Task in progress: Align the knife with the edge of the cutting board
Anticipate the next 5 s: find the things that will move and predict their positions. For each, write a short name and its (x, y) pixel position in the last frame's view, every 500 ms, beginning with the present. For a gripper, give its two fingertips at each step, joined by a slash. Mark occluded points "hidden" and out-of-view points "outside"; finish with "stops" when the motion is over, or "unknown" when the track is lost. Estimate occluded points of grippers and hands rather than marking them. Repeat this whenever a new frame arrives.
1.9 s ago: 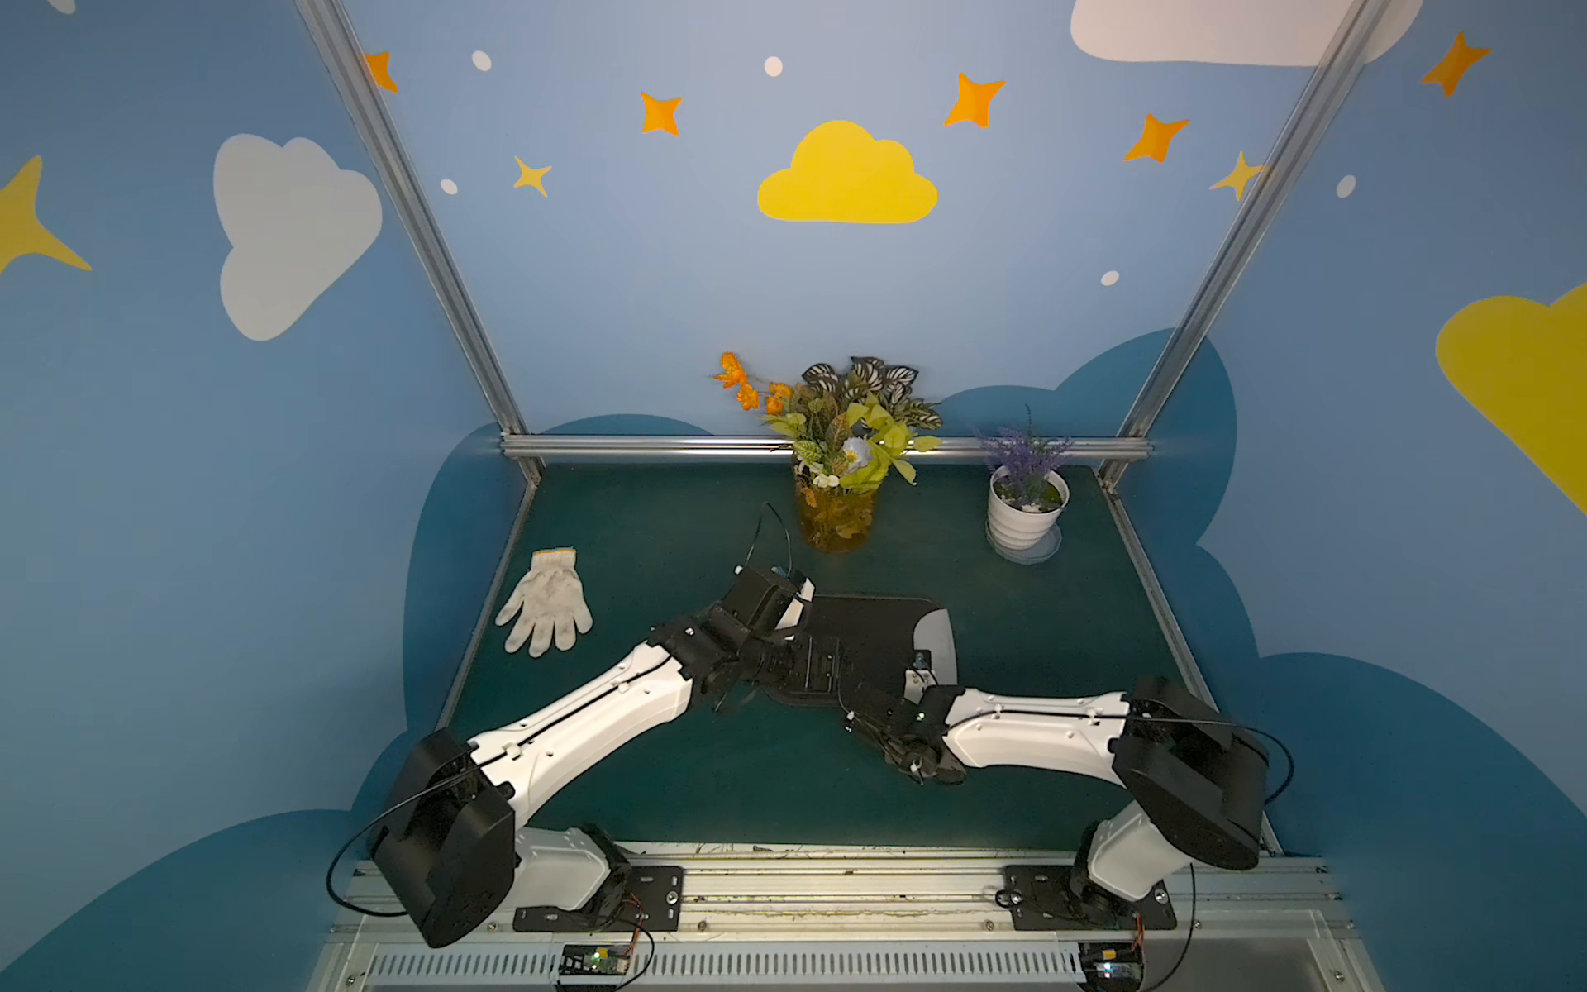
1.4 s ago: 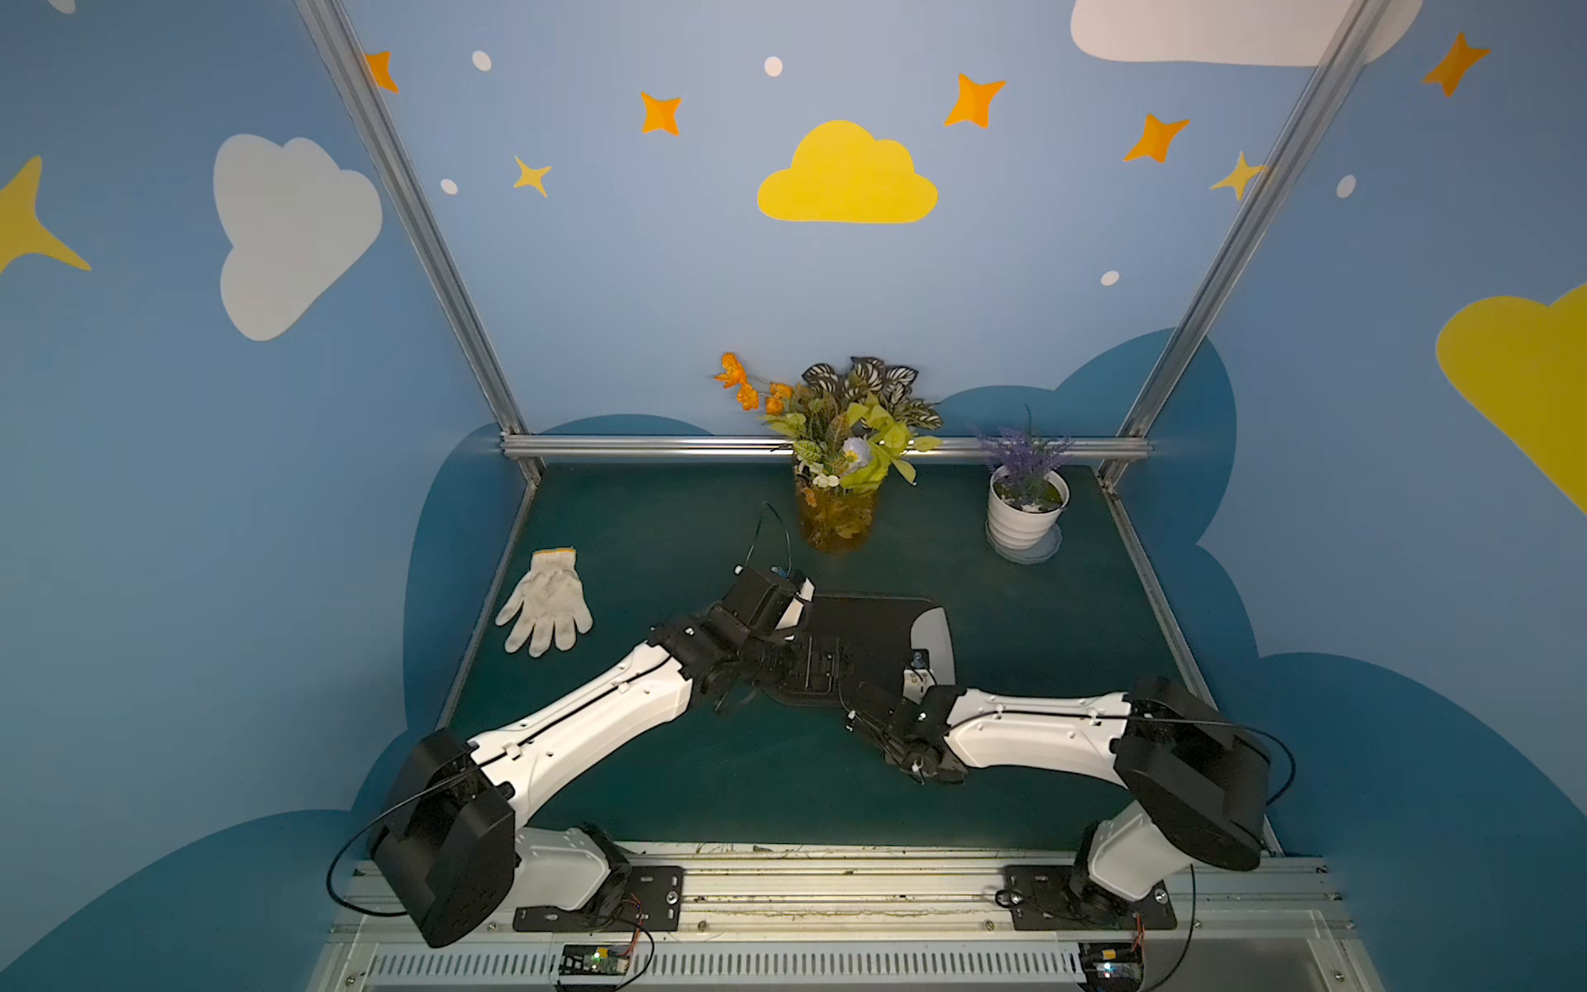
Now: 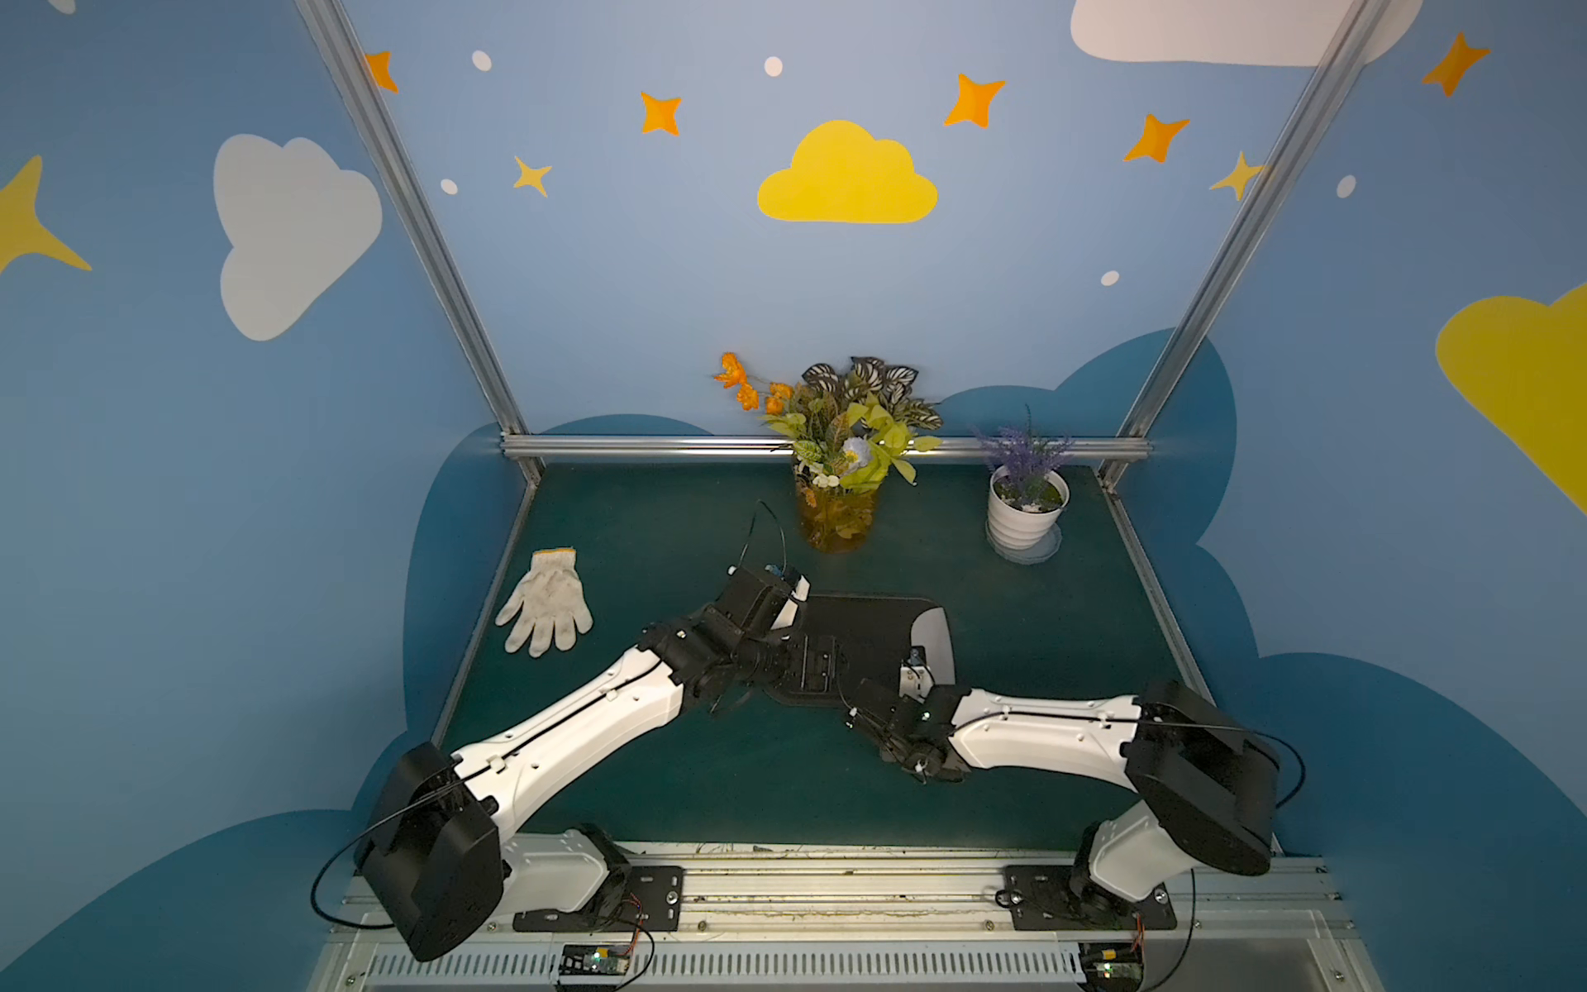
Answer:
left gripper: (836, 645)/(831, 687) (811, 627)/(806, 670) (751, 581)/(749, 624) (699, 566)/(700, 610) (667, 580)/(669, 622) (662, 596)/(665, 635) (679, 612)/(677, 647) (694, 619)/(692, 652) stops
right gripper: (843, 719)/(863, 682) (888, 729)/(908, 687) (961, 679)/(971, 635) (1008, 621)/(1027, 581) (1037, 588)/(1061, 551) (1043, 604)/(1064, 567) (1048, 623)/(1066, 587) (1041, 635)/(1055, 601) (1033, 649)/(1040, 614) (1012, 646)/(1017, 614) (1010, 639)/(1014, 607)

